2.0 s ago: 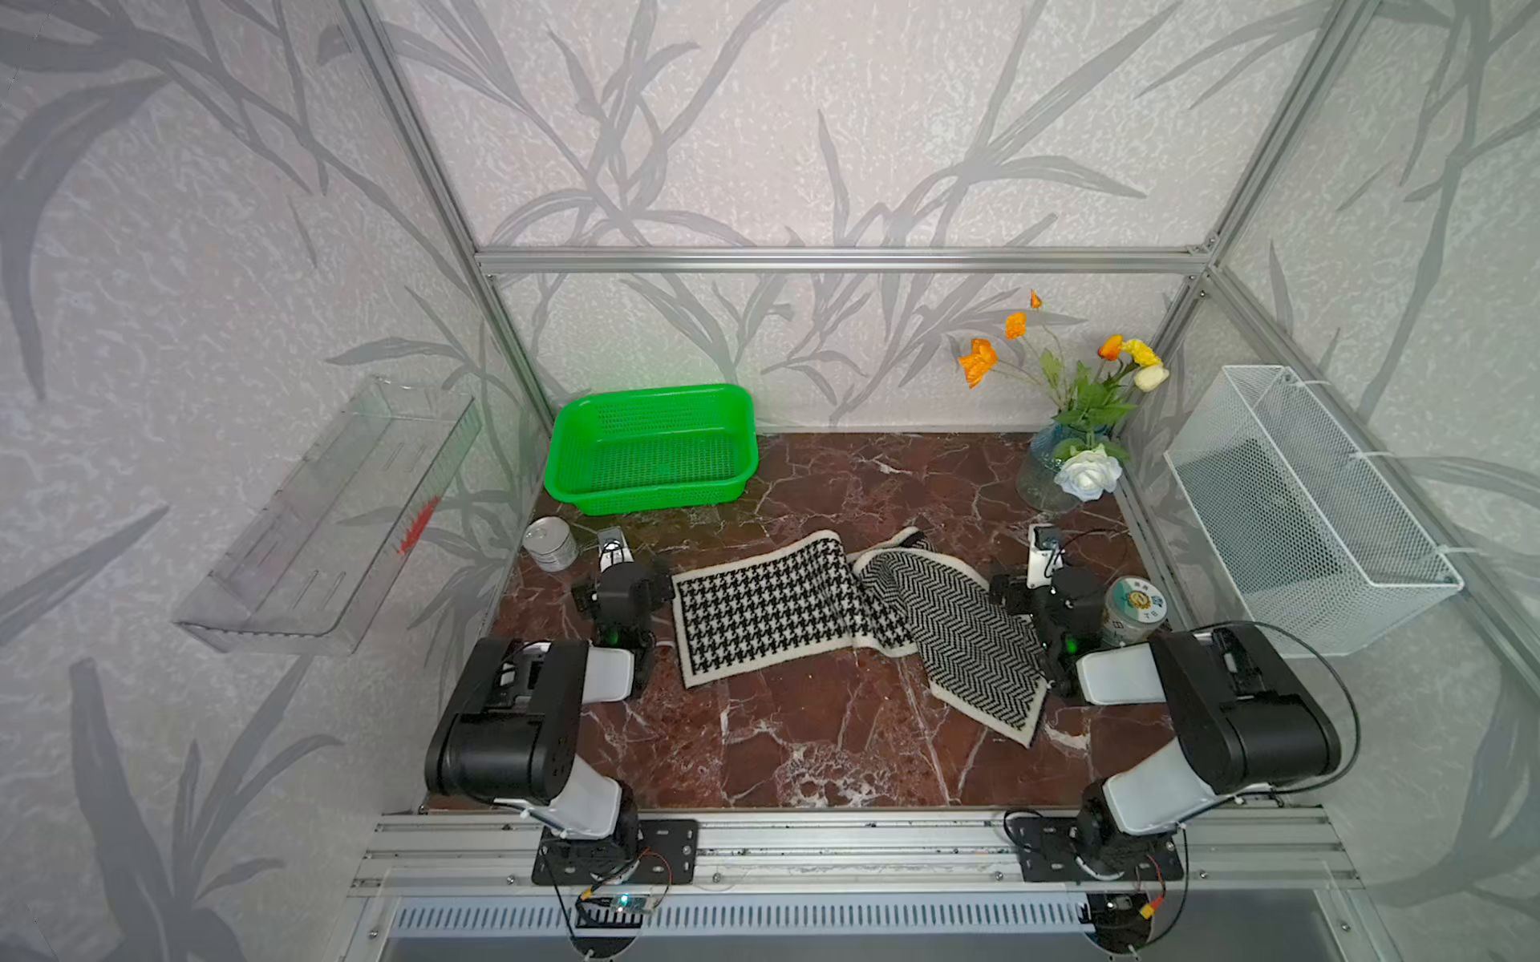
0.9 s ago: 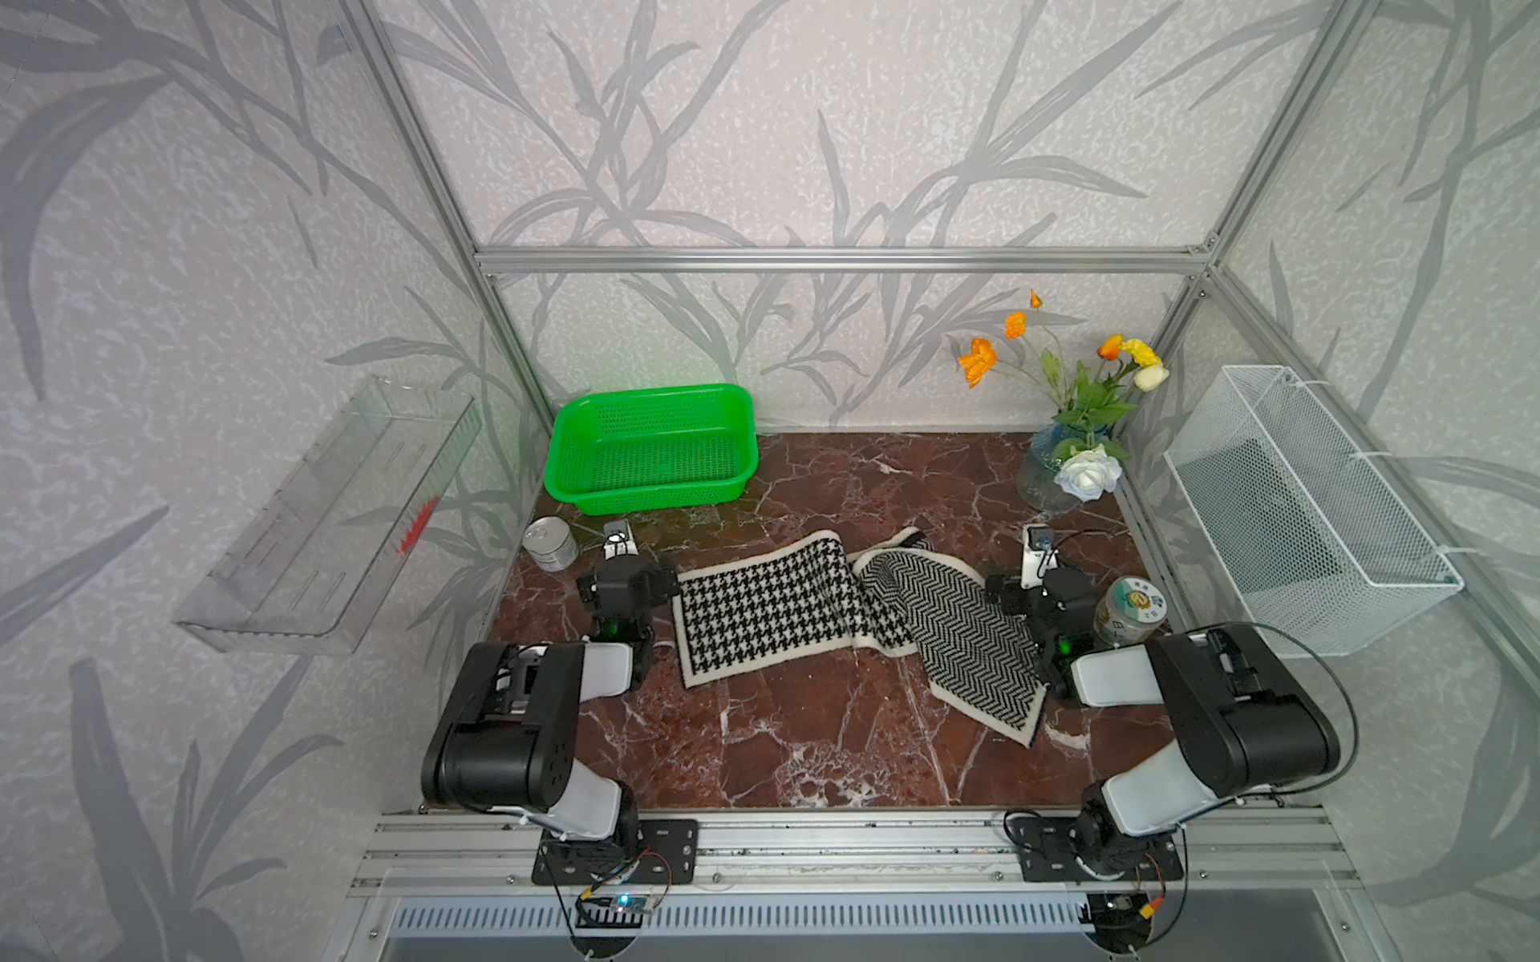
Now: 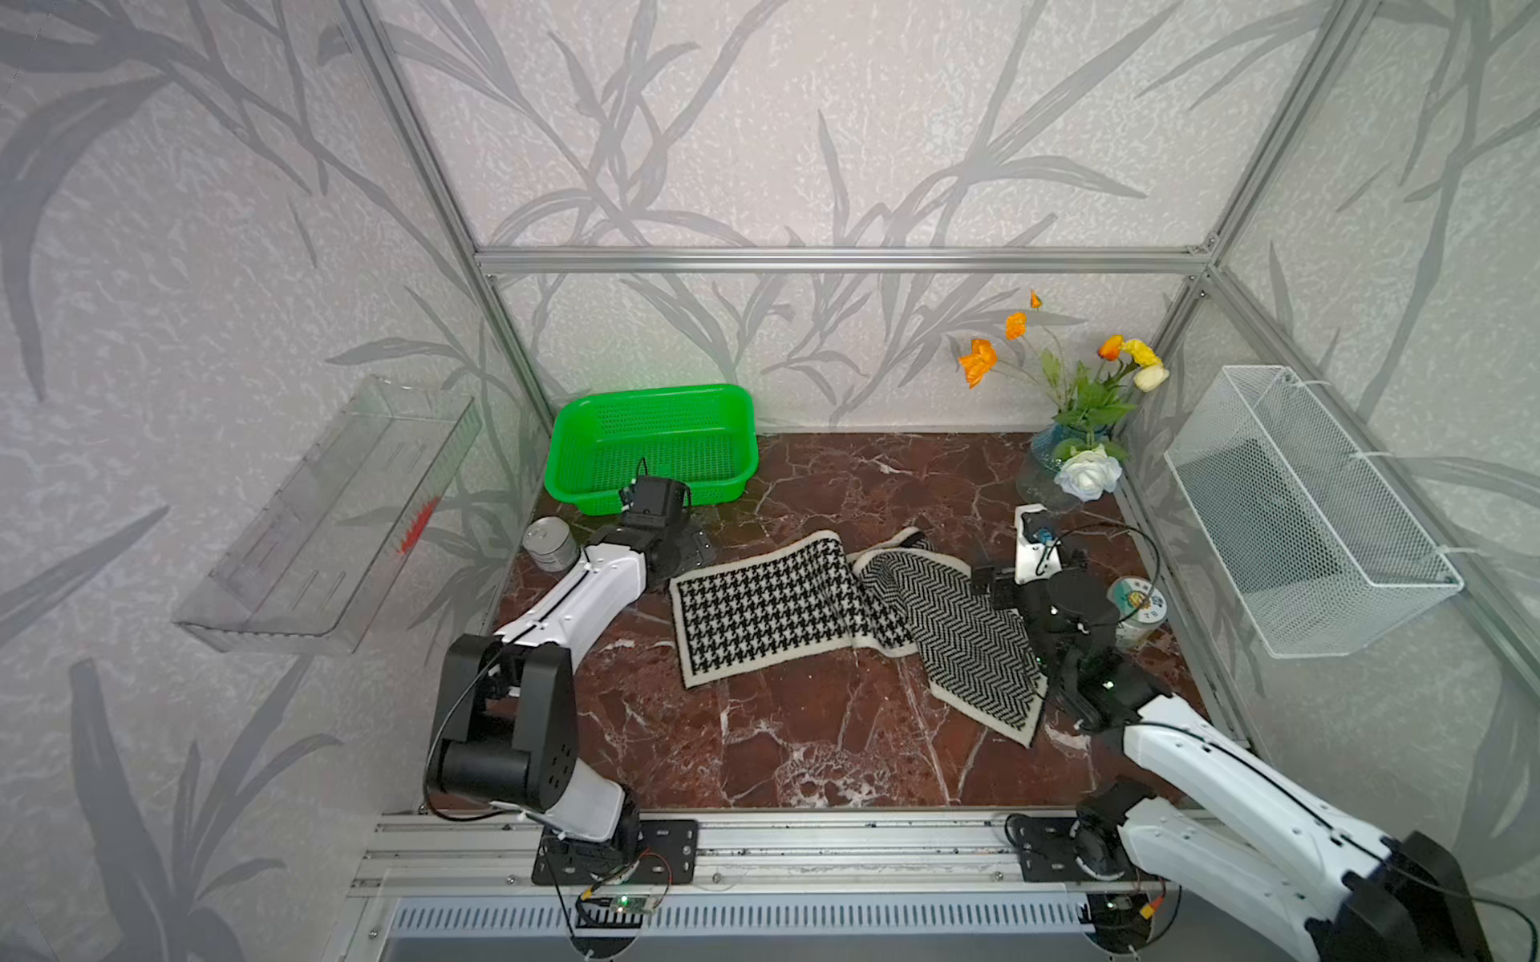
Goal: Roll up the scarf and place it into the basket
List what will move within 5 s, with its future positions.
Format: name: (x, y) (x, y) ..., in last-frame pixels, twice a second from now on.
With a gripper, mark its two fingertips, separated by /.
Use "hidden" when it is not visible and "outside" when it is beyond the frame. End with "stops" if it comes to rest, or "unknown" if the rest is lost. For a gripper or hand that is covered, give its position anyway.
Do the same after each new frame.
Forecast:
black and white patterned scarf: (866, 618) (866, 618) (866, 618) (869, 616) (857, 618) (852, 620) (863, 598) (897, 583) (922, 573) (969, 590) (992, 605)
left gripper: (705, 539)/(710, 563) (710, 589)/(712, 616) (712, 604)/(715, 630) (708, 606)/(706, 628) (692, 595)/(687, 612) (677, 592)/(670, 611) (665, 586)/(656, 605) (648, 549)/(639, 568) (627, 508)/(617, 529) (628, 516)/(618, 538) (634, 527)/(622, 549)
right gripper: (972, 568)/(975, 594) (994, 608)/(994, 640) (1013, 630)/(1011, 661) (1006, 646)/(1006, 675) (1006, 658)/(1010, 687) (1013, 659)/(1017, 681) (1058, 573)/(1059, 595) (1161, 506)/(1157, 530) (1246, 469)/(1239, 495) (1319, 462)/(1307, 495) (1341, 474)/(1327, 509)

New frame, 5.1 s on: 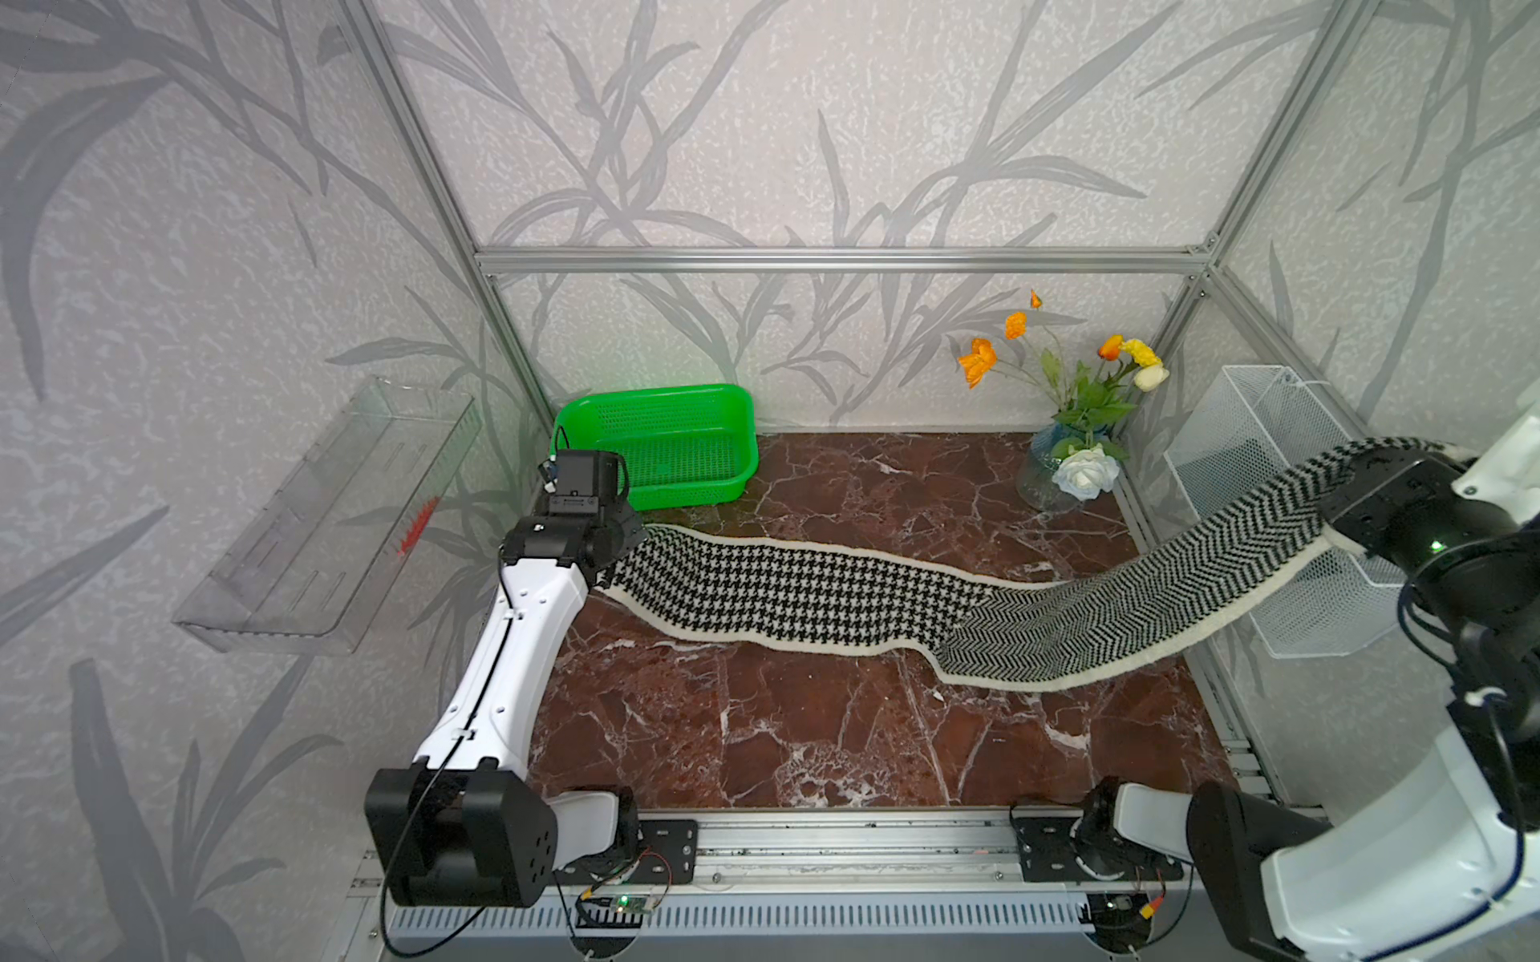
black and white patterned scarf: (996, 608) (988, 604) (975, 604) (976, 602) (985, 601) (984, 610) (970, 612) (964, 611) (976, 620) (981, 629) (919, 618)
left gripper: (635, 529)/(623, 551) (631, 561)/(617, 581) (621, 575)/(604, 595) (622, 583)/(603, 602) (631, 573)/(614, 594) (686, 547)/(672, 572) (836, 557)/(824, 582) (1006, 602)/(994, 626) (1060, 624)/(1048, 647) (1029, 612)/(1018, 634) (839, 511)/(837, 537)
right gripper: (1345, 476)/(1331, 512) (1343, 446)/(1331, 482) (1318, 429)/(1306, 465) (1323, 418)/(1311, 454) (1341, 420)/(1329, 456) (1334, 466)/(1322, 503) (1297, 461)/(1287, 498) (1269, 407)/(1262, 447) (1237, 383)/(1234, 422) (1167, 381)/(1167, 417) (1023, 390)/(1025, 424)

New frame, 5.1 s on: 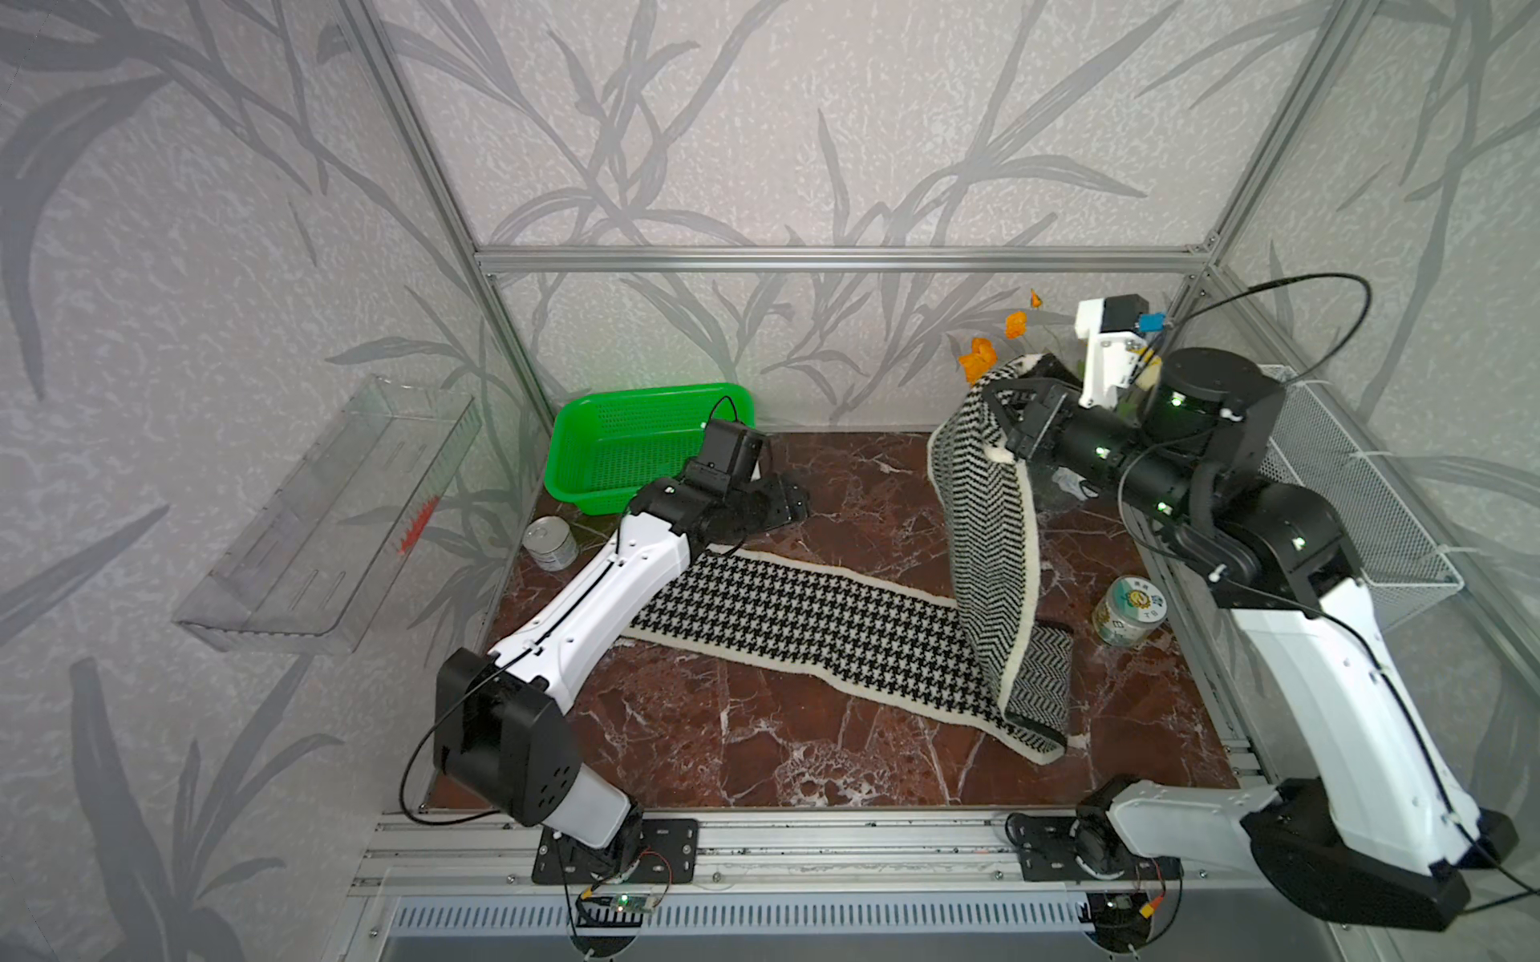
black and white patterned scarf: (907, 616) (873, 606) (870, 607) (866, 608) (857, 624) (850, 633) (847, 631) (841, 632) stops
left gripper: (801, 491)/(801, 517) (744, 510)/(746, 539) (737, 512)/(739, 541) (730, 515)/(732, 543) (724, 519)/(728, 549) (714, 527)/(721, 559) (701, 539)/(708, 568) (681, 541)/(690, 570) (669, 544)/(678, 575) (660, 551)/(670, 582) (653, 558)/(663, 589)
right gripper: (994, 392)/(996, 426) (888, 394)/(890, 428) (876, 403)/(877, 436) (865, 411)/(865, 444) (811, 476)/(812, 502) (758, 526)/(760, 550) (738, 522)/(742, 547) (717, 532)/(724, 557) (691, 547)/(700, 571) (673, 553)/(682, 578) (663, 553)/(673, 580)

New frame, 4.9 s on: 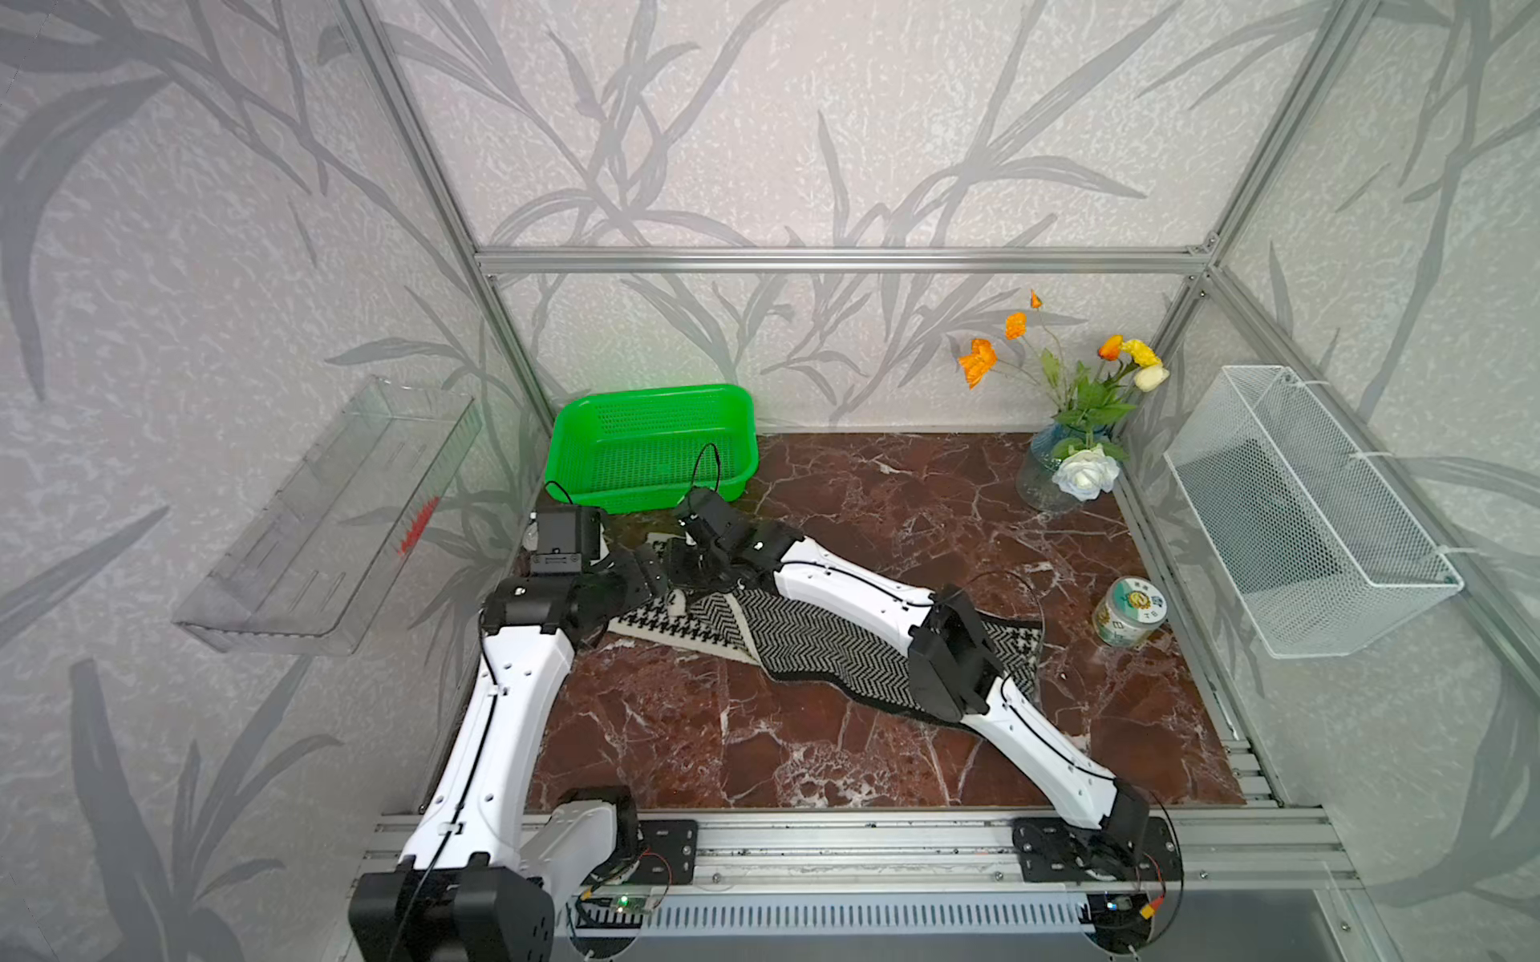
left gripper: (654, 558)/(664, 589) (651, 560)/(658, 592) (653, 558)/(654, 586) (662, 543)/(652, 562) (661, 540)/(648, 560) (655, 539)/(641, 558) stops
right gripper: (664, 553)/(674, 580) (710, 541)/(715, 569) (811, 543)/(811, 575) (950, 592)/(949, 626) (969, 623)/(966, 656) (985, 645)/(981, 677) (996, 655)/(991, 689) (1000, 669)/(993, 700) (1004, 679)/(999, 710) (1007, 684)/(1002, 713) (1012, 697)/(1009, 724)

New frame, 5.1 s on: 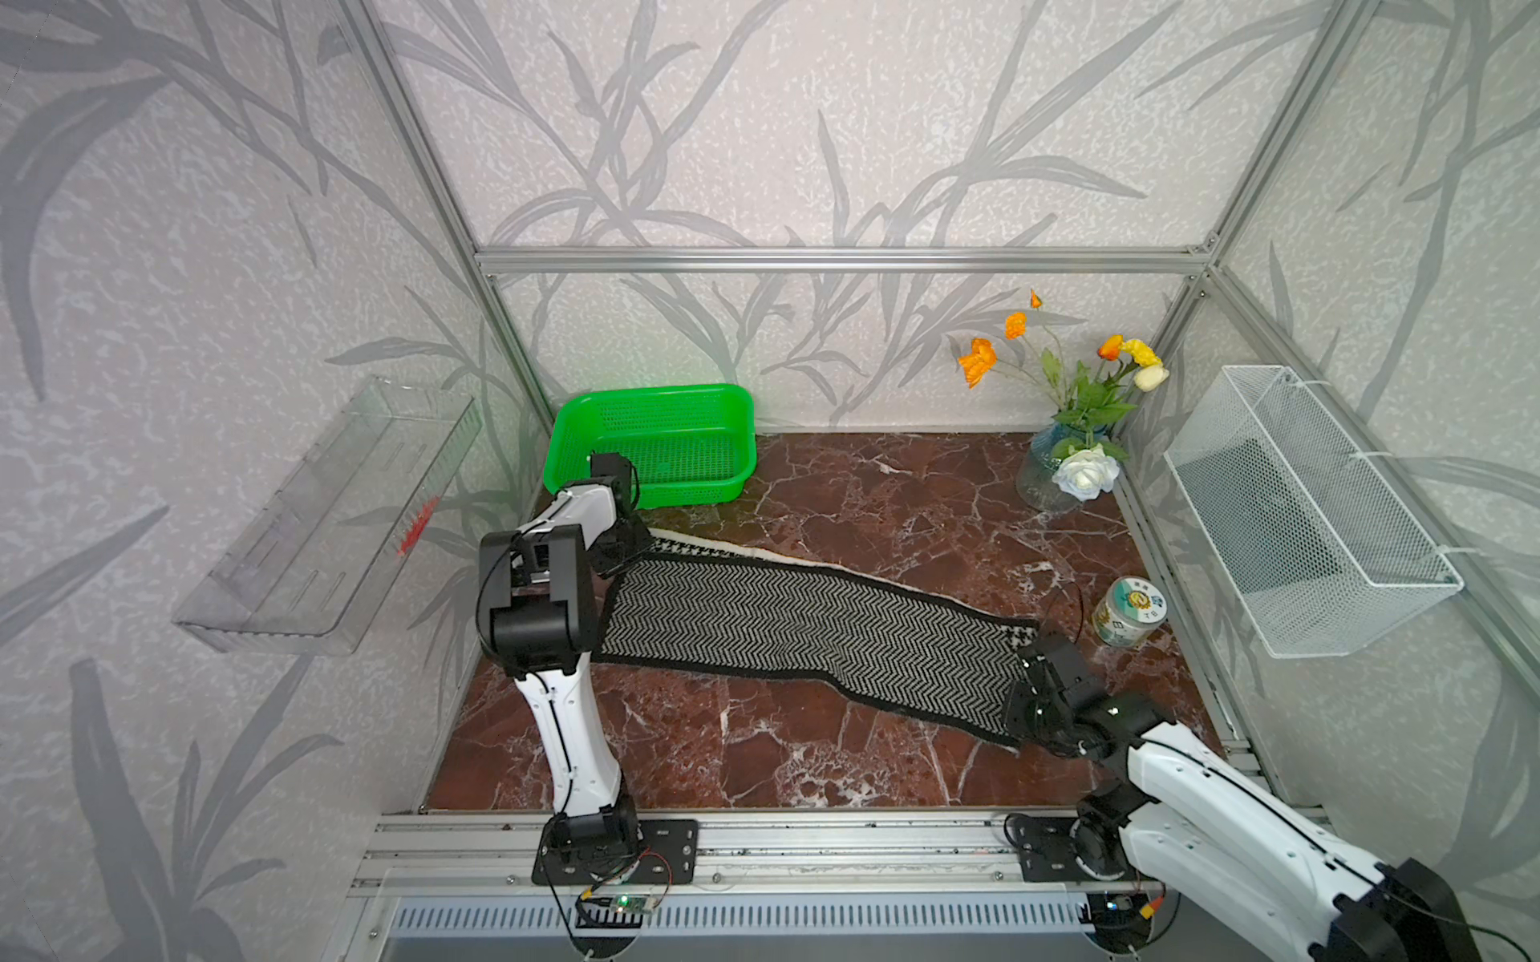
left gripper: (650, 539)/(635, 558) (652, 534)/(638, 556) (652, 529)/(638, 551) (653, 530)/(639, 552) (654, 532)/(640, 553) (654, 534)/(640, 555) (648, 528)/(634, 548) (654, 529)/(640, 551) (657, 535)/(642, 555) (657, 529)/(642, 548) (654, 507)/(641, 527)

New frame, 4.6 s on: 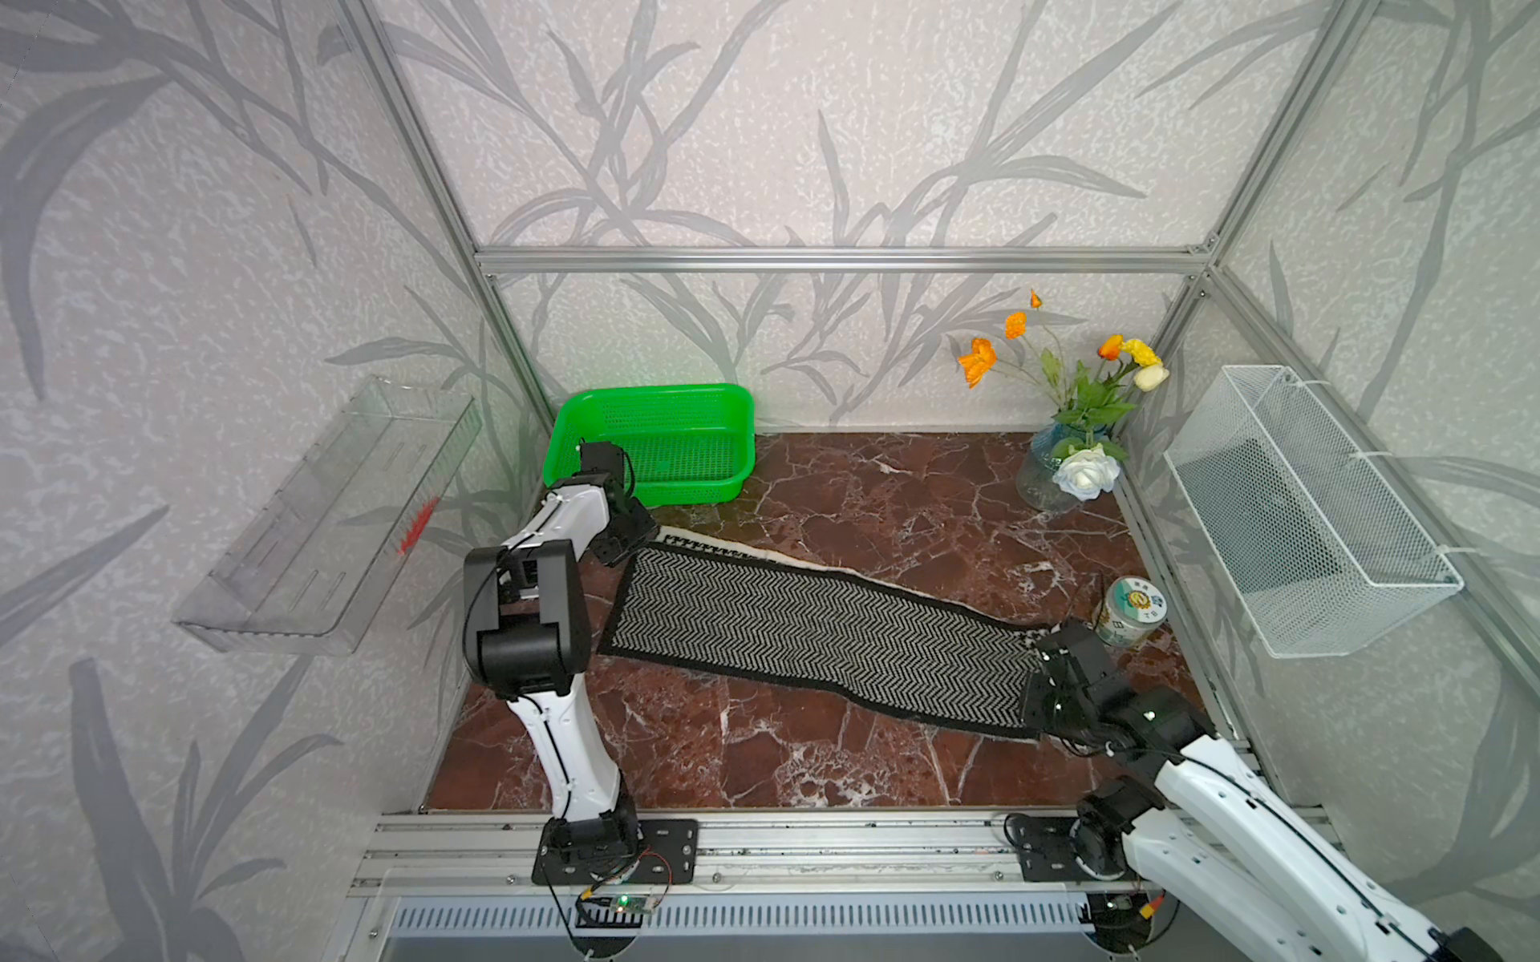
black and white patterned scarf: (825, 633) (827, 628) (828, 627) (825, 629) (823, 630) (823, 630) (839, 621) (881, 623) (916, 631) (933, 636) (928, 639)
left gripper: (657, 527)/(642, 546) (654, 503)/(641, 522) (655, 498)/(643, 517) (665, 492)/(650, 512) (681, 490)/(663, 512) (699, 507)/(680, 531) (709, 532)/(692, 555) (798, 561)/(780, 581) (931, 600)/(913, 619) (1010, 624)/(994, 642) (960, 596)/(944, 615)
right gripper: (1030, 695)/(1030, 721) (1034, 698)/(1034, 725) (1034, 698)/(1034, 725) (1020, 680)/(1017, 710) (1010, 663)/(1006, 697) (1009, 662)/(1007, 693) (1031, 634)/(1029, 662) (1062, 588)/(1061, 617) (1058, 553)/(1059, 582) (1021, 529)/(1023, 557) (971, 539)/(973, 568)

